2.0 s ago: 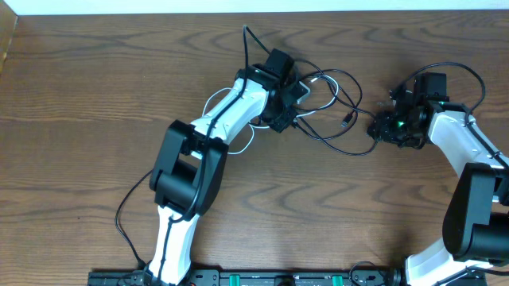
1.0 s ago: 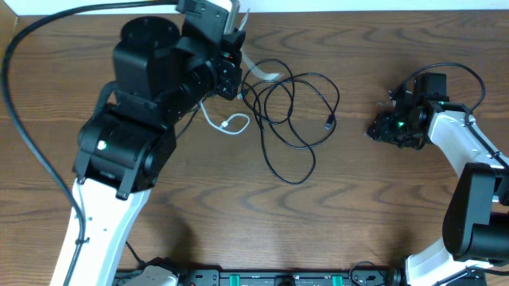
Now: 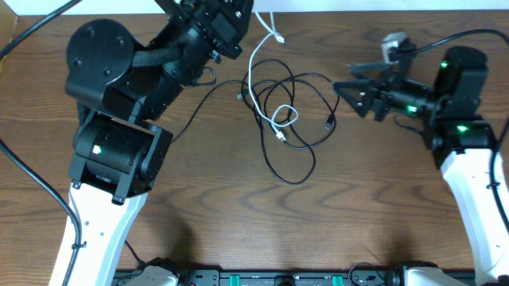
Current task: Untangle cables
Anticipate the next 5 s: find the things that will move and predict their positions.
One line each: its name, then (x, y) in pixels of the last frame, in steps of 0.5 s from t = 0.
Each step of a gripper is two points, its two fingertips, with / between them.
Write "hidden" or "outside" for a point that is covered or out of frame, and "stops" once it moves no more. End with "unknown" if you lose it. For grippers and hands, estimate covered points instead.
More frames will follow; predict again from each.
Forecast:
white cable: (269, 83) (254, 83) (264, 79) (254, 75) (272, 83) (337, 73) (431, 68) (471, 75) (473, 61) (453, 71) (437, 68)
robot's left gripper: outside outside outside outside (229, 20)/(239, 15) (199, 48)/(219, 44) (199, 48)/(219, 44) (201, 47)/(221, 43) (208, 43)/(227, 39) stops
robot's right gripper: (332, 85)/(344, 70) (279, 90)/(286, 63) (246, 77)/(252, 56) (229, 71)/(232, 66) (259, 81)/(259, 81) (323, 45)/(323, 45) (456, 20)/(456, 20) outside outside (475, 45)/(484, 48) (460, 63)/(486, 72)

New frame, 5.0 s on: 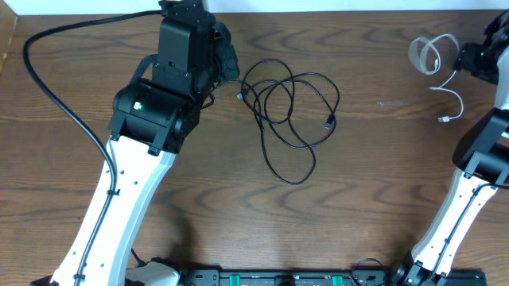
white cable: (437, 68) (423, 71) (422, 70) (422, 68) (425, 56) (427, 53) (429, 51) (429, 50) (429, 50) (429, 50) hidden
robot's left gripper: (208, 43)/(227, 39) (208, 43)/(227, 39) (208, 43)/(227, 39) (207, 44)/(227, 40) (207, 44)/(227, 40) (207, 44)/(227, 40) (207, 44)/(227, 40) (222, 60)/(240, 59) (243, 94)/(257, 94) (238, 99)/(250, 99) (239, 99)/(251, 97)
robot's right gripper: (460, 63)/(486, 72) (449, 73)/(473, 80) (411, 96)/(431, 99) (417, 96)/(419, 96) (444, 22)/(444, 22) (433, 32)/(443, 35) (446, 20)/(483, 34) (412, 27)/(449, 34) (359, 38)/(394, 37) (345, 52)/(381, 49) (341, 59)/(376, 55)

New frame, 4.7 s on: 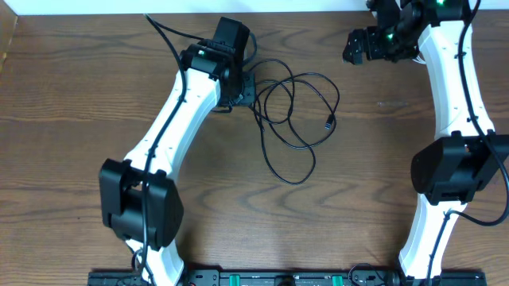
long black cable: (285, 119) (285, 119) (285, 119) (281, 119) (272, 119) (253, 113) (238, 106) (242, 114) (238, 118) (241, 118) (243, 118)
short black cable: (294, 110) (294, 110) (294, 110) (293, 109) (289, 106) (257, 92) (230, 82) (248, 99) (239, 101) stops
robot's left gripper: (235, 97)/(248, 97) (241, 102)/(252, 101) (245, 104)/(254, 103) (247, 109)/(252, 108) (248, 105)/(249, 105) (226, 24)/(228, 24) (204, 23)/(206, 22) (218, 36)/(220, 36) stops
robot's right gripper: (344, 56)/(379, 52) (338, 61)/(374, 57) (335, 64)/(370, 59) (335, 66)/(370, 62) (335, 67)/(370, 63) (335, 64)/(370, 60) (312, 66)/(336, 60) (278, 73)/(294, 64) (242, 78)/(257, 73) (234, 81)/(249, 79) (235, 78)/(242, 77)

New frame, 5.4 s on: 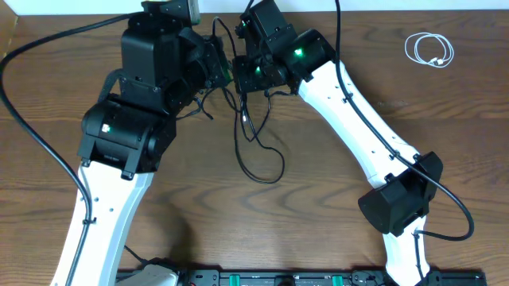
long black cable: (247, 118) (245, 83) (227, 83) (217, 86) (220, 92) (224, 96) (213, 110) stops
short black cable: (245, 102) (282, 70) (311, 78) (329, 94) (331, 115) stops
robot's left gripper: (217, 41)/(219, 40) (163, 49)/(164, 49) (144, 47)/(145, 46) (136, 48)/(138, 48) (156, 56)/(158, 56) (170, 69)/(182, 66) (178, 72)/(197, 68) (168, 78)/(189, 75) stops
robot's right gripper: (240, 80)/(240, 80) (324, 53)/(324, 53) (357, 56)/(357, 56) (326, 57)/(326, 57) (327, 30)/(327, 30) (333, 47)/(338, 46) (317, 70)/(329, 68) (287, 110)/(304, 105) (286, 126)/(302, 121) (285, 129)/(298, 126) (289, 133)/(292, 133)

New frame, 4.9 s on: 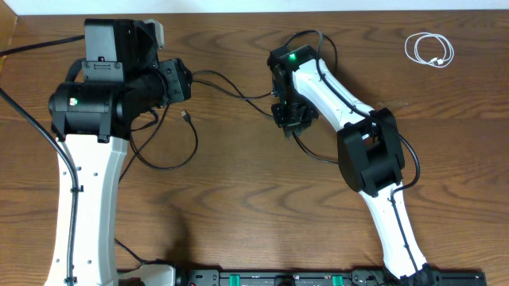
short black cable: (331, 115) (330, 113) (294, 83) (330, 111) (422, 99) (480, 92) (479, 118) (479, 120) (476, 123) (469, 139) (469, 139)
robot's right gripper: (287, 135)/(294, 133) (289, 127)/(289, 127) (291, 44)/(291, 44) outside outside outside outside outside outside outside (490, 95)/(507, 109)

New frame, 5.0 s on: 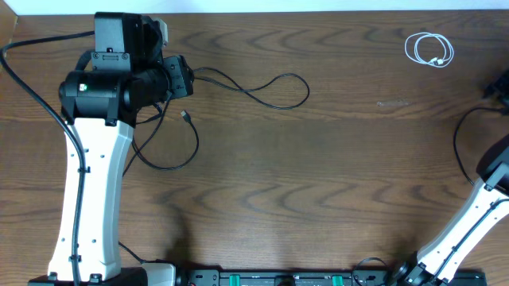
short black cable: (469, 139) (469, 139) (474, 128) (473, 112) (470, 113) (470, 113) (470, 113) (470, 113) (471, 109) (476, 95) (484, 95)
robot's right gripper: (490, 95)/(507, 109) (480, 104)/(492, 115) (487, 100)/(487, 100) (497, 52)/(497, 52) outside (501, 78)/outside (457, 103)/(480, 113) (453, 105)/(464, 110) (465, 92)/(465, 92) outside outside

